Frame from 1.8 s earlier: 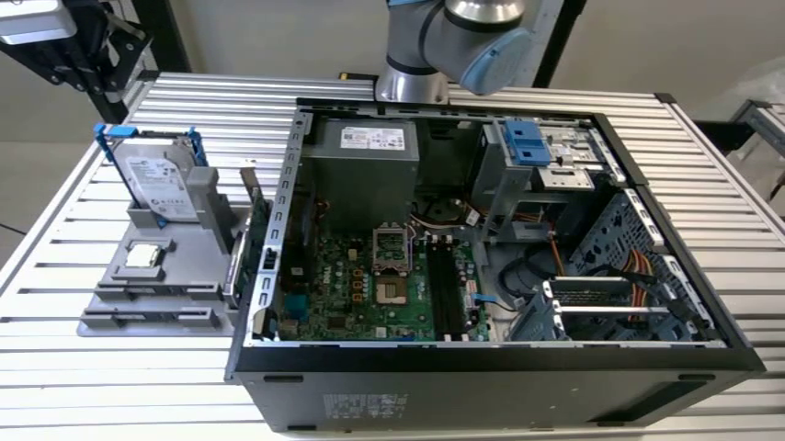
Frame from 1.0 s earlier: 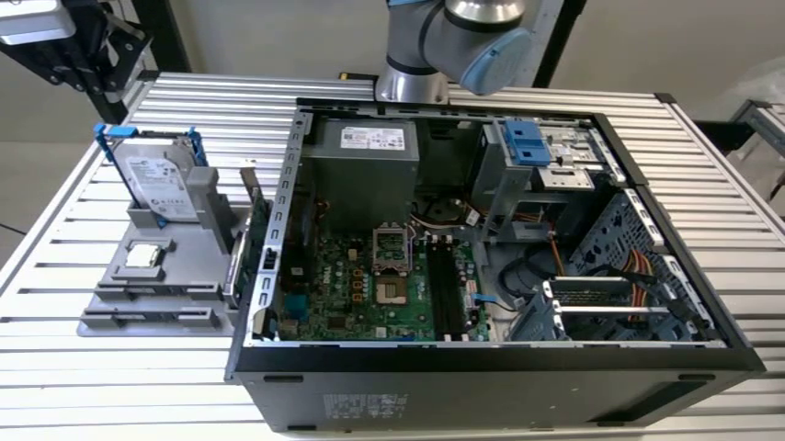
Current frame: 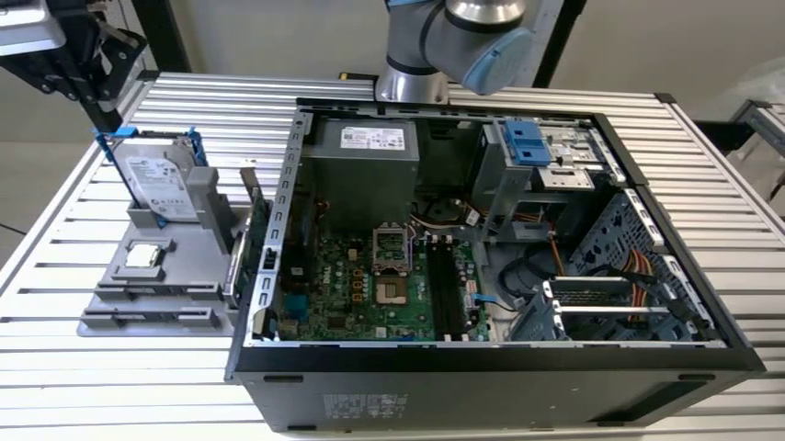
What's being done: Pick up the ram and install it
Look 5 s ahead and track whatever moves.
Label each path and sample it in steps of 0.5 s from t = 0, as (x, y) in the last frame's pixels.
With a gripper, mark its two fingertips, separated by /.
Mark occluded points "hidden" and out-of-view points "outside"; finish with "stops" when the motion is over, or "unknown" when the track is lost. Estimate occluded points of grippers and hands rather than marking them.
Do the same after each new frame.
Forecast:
gripper: (111, 126)/(111, 126) (109, 130)/(109, 130) (106, 133)/(106, 133) (104, 137)/(104, 137) (101, 141)/(101, 141) (98, 145)/(98, 145) (95, 149)/(95, 149) (91, 154)/(91, 154) (88, 159)/(88, 159) (84, 165)/(84, 165) (80, 170)/(80, 170)

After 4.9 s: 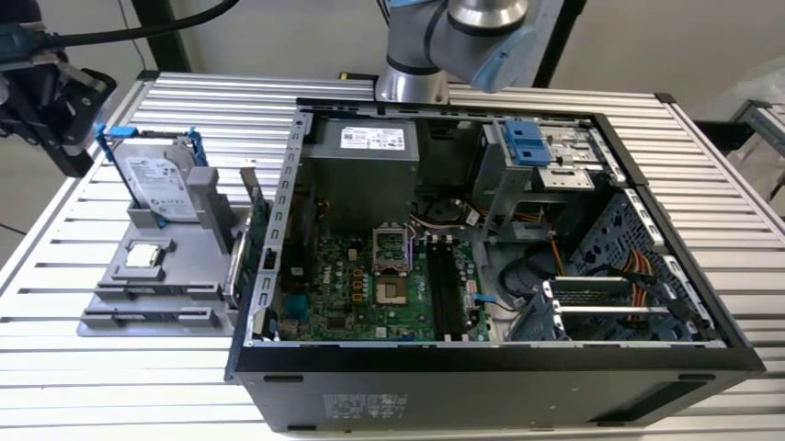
gripper: (81, 169)/(81, 169) (77, 174)/(77, 174) (73, 180)/(73, 180) (69, 185)/(69, 185) (67, 189)/(67, 189) stops

